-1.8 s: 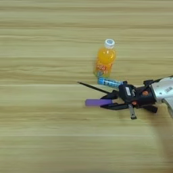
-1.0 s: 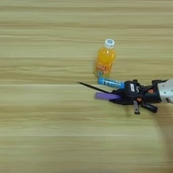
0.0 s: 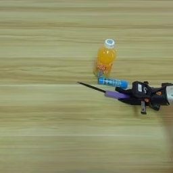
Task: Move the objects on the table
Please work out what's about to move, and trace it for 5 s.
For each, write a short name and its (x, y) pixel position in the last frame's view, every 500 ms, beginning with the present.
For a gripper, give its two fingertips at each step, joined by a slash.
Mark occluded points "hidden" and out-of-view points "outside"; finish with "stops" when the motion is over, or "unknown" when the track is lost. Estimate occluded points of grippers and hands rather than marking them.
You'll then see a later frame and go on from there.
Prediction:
orange juice bottle: (105, 59) (105, 59) (105, 59) (105, 59) (105, 59) (105, 59) (104, 59) (103, 59) (108, 55) (121, 50) (128, 55)
black robot gripper: (119, 92)/(118, 99) (118, 89)/(117, 102) (116, 77)/(113, 98) (121, 49)/(111, 71) (116, 43)/(104, 64) (110, 44)/(95, 64) (106, 46)/(92, 63) (104, 47)/(93, 61) (108, 44)/(97, 56) (121, 38)/(110, 50) (128, 43)/(117, 55)

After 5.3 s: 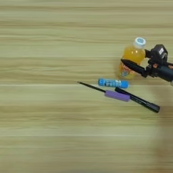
orange juice bottle: (132, 59) (134, 62) (135, 65) stops
black robot gripper: (132, 47)/(121, 59) (134, 51)/(123, 63) (135, 53)/(124, 66) (135, 52)/(122, 67) (135, 51)/(121, 68) (136, 45)/(122, 61) (139, 35)/(124, 51) (144, 25)/(127, 41) (149, 24)/(133, 44) (145, 50)/(135, 76) (142, 78)/(136, 103)

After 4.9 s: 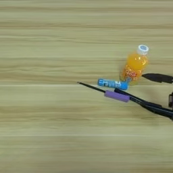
black marker pen: (138, 100) (138, 100) (138, 100) (138, 100) (138, 100) (137, 101) (137, 101) (134, 90) (131, 87) (131, 101) (133, 105)
black robot gripper: (142, 76)/(136, 102) (143, 87)/(137, 110) (141, 89)/(136, 110) (139, 92)/(134, 110) (137, 94)/(132, 109) (136, 96)/(133, 107) (135, 98)/(133, 105) (132, 86)/(130, 93) (129, 83)/(126, 90) (129, 96)/(128, 104) (132, 102)/(131, 109)

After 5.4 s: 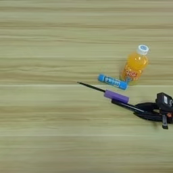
purple rectangular block: (116, 96) (117, 94) (117, 92) (117, 89) stops
black marker pen: (135, 109) (135, 107) (134, 104) (134, 102) stops
thin black pencil: (98, 89) (98, 88) (99, 86) (99, 84) stops
black robot gripper: (135, 106)/(133, 113) (134, 103)/(133, 111) (133, 100)/(132, 109) (132, 97)/(131, 106) (133, 93)/(130, 109) (133, 90)/(129, 112) (133, 88)/(128, 112) (133, 88)/(128, 112) (140, 58)/(135, 86) outside outside

